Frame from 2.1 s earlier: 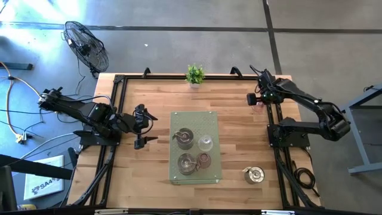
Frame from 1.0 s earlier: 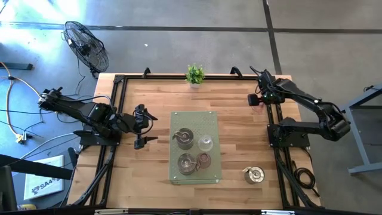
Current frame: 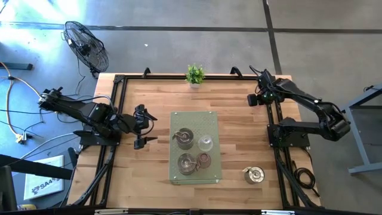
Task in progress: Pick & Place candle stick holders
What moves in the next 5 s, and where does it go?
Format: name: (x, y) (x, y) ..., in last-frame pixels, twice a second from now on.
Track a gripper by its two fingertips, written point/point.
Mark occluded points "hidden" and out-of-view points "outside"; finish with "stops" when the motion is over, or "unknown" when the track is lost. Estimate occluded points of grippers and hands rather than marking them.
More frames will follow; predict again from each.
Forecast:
robot's right gripper: (259, 102)/(259, 102) (257, 105)/(259, 105) (254, 106)/(256, 105) (249, 105)/(255, 104) (246, 105)/(255, 103) (252, 106)/(262, 104) (252, 104)/(262, 102) (254, 98)/(265, 97) (255, 96)/(265, 95) (255, 97)/(265, 97) (252, 97)/(262, 96)

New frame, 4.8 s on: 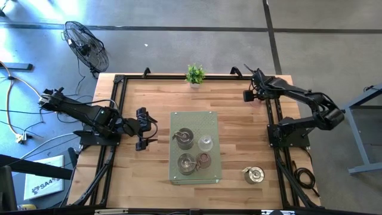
pink glass candle holder: (255, 102) (256, 100) (256, 100) (256, 99) (251, 102) (245, 106) (229, 115) (211, 125) (205, 128) (205, 128) (204, 122)
robot's right gripper: (252, 97)/(262, 96) (252, 98)/(263, 97) (254, 99)/(262, 98) (253, 99)/(258, 98) (252, 100)/(257, 99) (247, 105)/(251, 103) (237, 109)/(239, 106) (215, 126)/(217, 121) (207, 129)/(209, 123) (208, 130)/(210, 125) (206, 126)/(208, 121)

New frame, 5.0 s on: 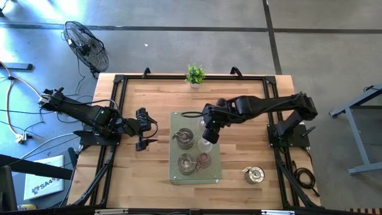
robot's right gripper: (206, 126)/(208, 121) (203, 126)/(207, 118) (206, 125)/(211, 117) (222, 122)/(229, 116) (229, 138)/(236, 134) (243, 149)/(251, 146) (254, 155)/(265, 155) (253, 168)/(264, 169) (251, 175)/(262, 174) (251, 175)/(261, 174) (247, 175)/(257, 175)

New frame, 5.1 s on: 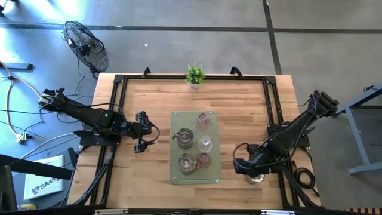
robot's right gripper: (244, 175)/(254, 175) (246, 172)/(255, 171) (239, 172)/(255, 170) (247, 173)/(264, 173) (250, 177)/(266, 176) (249, 175)/(265, 173) (247, 176)/(262, 171) (245, 175)/(259, 170) (245, 177)/(259, 173) stops

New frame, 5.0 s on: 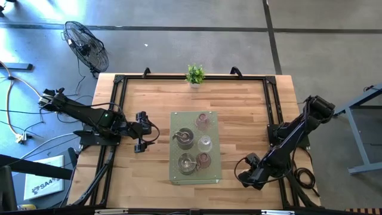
shiny metal candle holder with tag: hidden hidden (246, 172) (242, 168) (234, 161) (229, 156) (227, 154) (225, 152) (224, 152) (223, 152) (221, 151)
smoky glass candle holder: (187, 164) (187, 164) (187, 164) (187, 164) (187, 164) (185, 164) (180, 163) (176, 163) stops
clear glass candle holder: (205, 144) (205, 144) (205, 144) (205, 144) (205, 144) (203, 144) (200, 145) stops
dusky pink glass candle holder: (204, 160) (204, 160) (204, 160) (204, 160) (204, 160) (202, 161) (197, 162) (194, 163) stops
robot's right gripper: (245, 181)/(258, 175) (245, 182)/(257, 175) (243, 180)/(254, 174) (235, 173)/(244, 166) (226, 167)/(234, 158) (222, 160)/(229, 149) (221, 158)/(228, 147) (220, 158)/(228, 144) (218, 159)/(225, 142) (216, 160)/(224, 142) (214, 158)/(221, 141)

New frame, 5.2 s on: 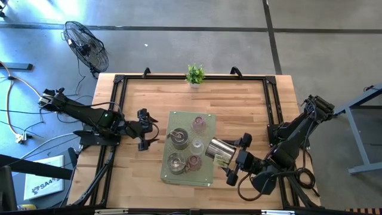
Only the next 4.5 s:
shiny metal candle holder with tag: (220, 151) (220, 152) (220, 152) (219, 153) (213, 149) (205, 143) (197, 136) (194, 132) stops
robot's left gripper: (159, 122)/(159, 139) (158, 124)/(160, 141) (158, 132)/(152, 150) (161, 123)/(155, 144) (178, 129)/(169, 150) (179, 127)/(171, 148) (187, 119)/(181, 142) (193, 124)/(188, 145) (187, 127)/(182, 147) (191, 128)/(186, 148)
robot's right gripper: (214, 158)/(221, 141) (213, 159)/(221, 141) (213, 159)/(220, 141) (213, 160)/(220, 142) (204, 158)/(209, 139) (192, 148)/(195, 129) (188, 145)/(191, 126) stops

